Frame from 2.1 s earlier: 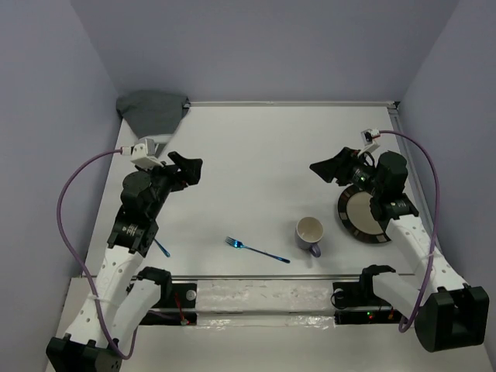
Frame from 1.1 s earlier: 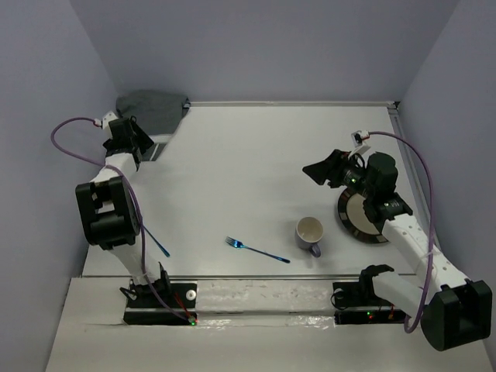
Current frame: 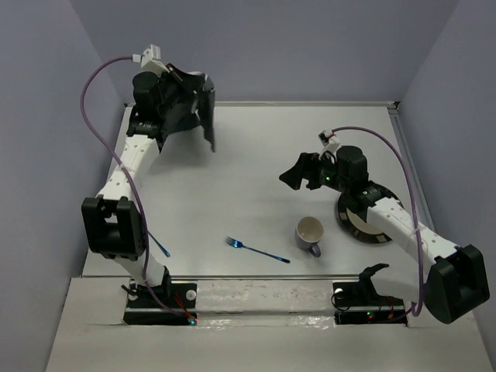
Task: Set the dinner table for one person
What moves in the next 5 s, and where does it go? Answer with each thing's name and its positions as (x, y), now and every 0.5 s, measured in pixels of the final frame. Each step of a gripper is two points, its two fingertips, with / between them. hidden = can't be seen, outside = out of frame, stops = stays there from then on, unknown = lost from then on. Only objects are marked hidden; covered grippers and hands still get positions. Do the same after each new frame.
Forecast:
grey striped cloth placemat: (187, 108) (240, 146) (248, 161) (245, 160) (240, 162) (239, 163) (239, 163) (239, 162) (239, 159) (240, 138) (237, 62)
robot's left gripper: (199, 78)/(199, 78) (241, 111)/(241, 111) (250, 118)/(251, 118) (230, 116)/(247, 113) (200, 133)/(220, 126) (199, 171)/(211, 165) (195, 178)/(208, 169) (198, 179)/(210, 170) (206, 161)/(207, 160) (207, 119)/(207, 119) (206, 9)/(214, 7)
robot's right gripper: (280, 176)/(297, 173) (282, 168)/(300, 166) (283, 165)/(299, 165) (282, 160)/(300, 156) (279, 158)/(293, 152) (275, 161)/(289, 159) (275, 160)/(287, 166) (267, 160)/(277, 169) (275, 152)/(275, 152) (278, 110)/(278, 110) (293, 42)/(293, 42)

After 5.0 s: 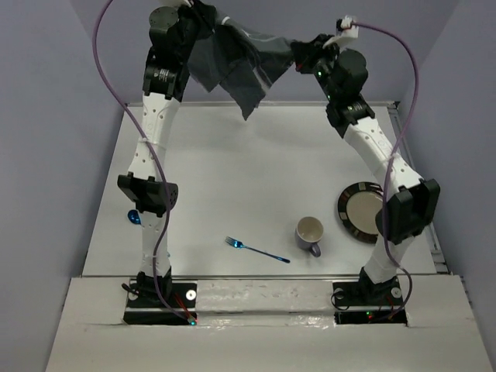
grey striped cloth placemat: (236, 61) (260, 133) (265, 133) (269, 135) (268, 134) (263, 133) (248, 136) (252, 148) stops
robot's left gripper: (206, 9)/(214, 7) (206, 36)/(237, 33) (194, 94)/(218, 90) (209, 132)/(225, 122) (225, 148)/(237, 139) (221, 137)/(221, 137) (168, 119)/(188, 106) (187, 175)/(200, 161) (191, 183)/(199, 172) (195, 180)/(199, 174) (196, 166)/(196, 166)
robot's right gripper: (293, 42)/(293, 42) (304, 158)/(304, 158) (314, 150)/(314, 150) (320, 150)/(320, 150) (319, 151)/(319, 151) (316, 146)/(316, 146) (310, 150)/(310, 150) (311, 150)/(311, 150) stops

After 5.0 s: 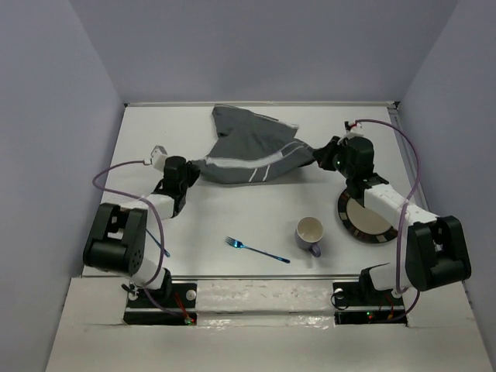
grey striped cloth placemat: (253, 147) (251, 156) (260, 151) (240, 103) (247, 141) (249, 156) (253, 163) (254, 168) (255, 171) stops
robot's left gripper: (196, 166)/(196, 166) (166, 99)/(166, 99) (177, 95)/(177, 95) (155, 49)/(155, 49) (186, 185)/(186, 185) (187, 191)/(187, 191) (187, 195)/(187, 195) (187, 199)/(188, 198) (181, 200)/(191, 192) (179, 180)/(193, 174) (173, 170)/(197, 174)
robot's right gripper: (313, 152)/(313, 152) (340, 103)/(340, 103) (337, 86)/(337, 86) (335, 51)/(335, 51) (314, 182)/(314, 182) (318, 192)/(318, 192) (325, 198)/(325, 198) (325, 202)/(325, 202) (326, 198)/(335, 203) (318, 205)/(331, 208) (311, 231)/(324, 233)

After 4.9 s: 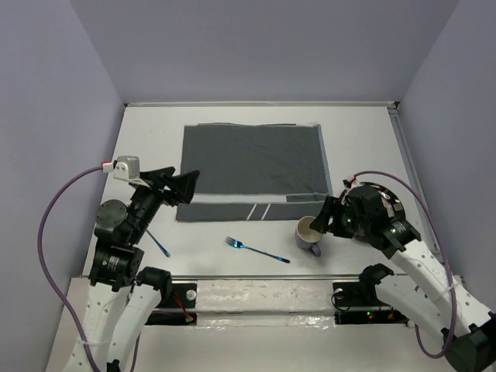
purple mug: (309, 235) (308, 223) (309, 135) (307, 126) (306, 132) stops
dark-rimmed plate: (371, 212) (371, 212) (371, 212) (371, 212) (371, 212) (371, 212) (371, 212) (371, 212) (370, 206) (367, 191) (356, 174)
robot's left gripper: (175, 167)/(198, 170) (176, 177)/(201, 181) (174, 180)/(199, 184) (175, 180)/(200, 185) (175, 180)/(200, 184) (175, 180)/(200, 184) (180, 183)/(204, 191) (183, 188)/(206, 197) (184, 189)/(208, 198) (187, 188)/(211, 197) (186, 185)/(211, 192)
robot's right gripper: (310, 226)/(325, 229) (321, 220)/(321, 220) (321, 134)/(321, 134) (319, 123)/(319, 123) (318, 129)/(318, 129) (312, 122)/(326, 126) (372, 180)/(380, 191) (400, 218)/(406, 242) (390, 216)/(393, 237) (389, 212)/(389, 212) (384, 184)/(384, 184)

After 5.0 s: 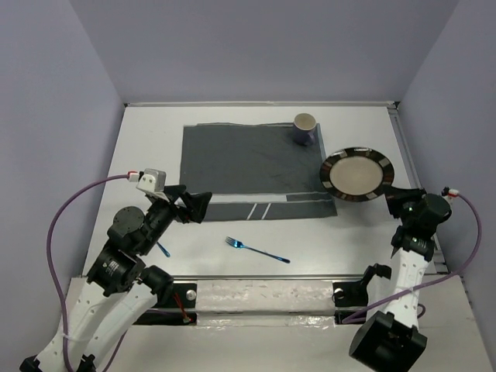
dark-rimmed plate: (357, 174) (256, 170) (246, 164) (238, 159) (239, 171) (241, 175) stops
blue fork: (256, 250) (256, 250) (256, 250) (256, 250) (256, 250) (256, 250) (256, 250) (255, 249) (250, 247) (210, 196) (196, 174)
robot's left gripper: (186, 185)/(211, 192) (181, 182)/(206, 187) (175, 181)/(200, 183) (174, 181)/(200, 182) (174, 180)/(200, 182) (174, 180)/(200, 182) (174, 180)/(200, 183) (172, 180)/(198, 183) (170, 180)/(196, 183) (163, 180)/(189, 180) (158, 181)/(185, 179)
robot's right gripper: (384, 184)/(384, 184) (290, 152)/(290, 152) (271, 151)/(271, 151) (264, 148)/(264, 148) (260, 157)/(265, 161) (264, 157)/(278, 162) (246, 221)/(256, 214) (247, 249)/(253, 242) (247, 244)/(247, 244) (202, 187)/(202, 187) (198, 165)/(198, 165)

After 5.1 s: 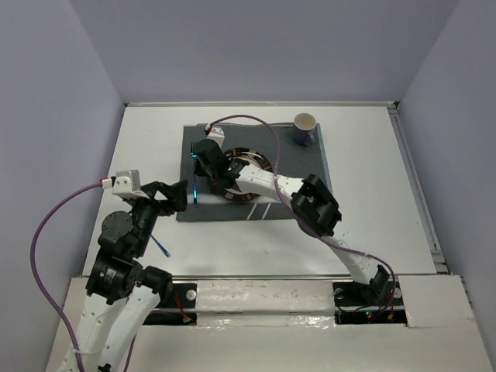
blue spoon: (148, 232) (148, 232) (148, 232) (148, 232) (148, 232) (148, 232) (152, 229) (156, 229) (163, 232) stops
robot's left gripper: (158, 181)/(185, 179) (159, 181)/(186, 179) (158, 181)/(185, 178) (133, 182)/(161, 174) (110, 186)/(138, 173) (109, 187)/(136, 174) (108, 187)/(135, 174) (108, 187)/(135, 175) (106, 189)/(133, 177) stops
robot's right gripper: (196, 163)/(196, 163) (198, 165)/(198, 165) (195, 166)/(201, 167) (165, 177)/(175, 172) (146, 248)/(154, 231) (153, 242)/(159, 230) (162, 234)/(164, 231) (172, 234)/(172, 234) (169, 207)/(174, 201) (163, 240)/(168, 229) (164, 237)/(164, 237)

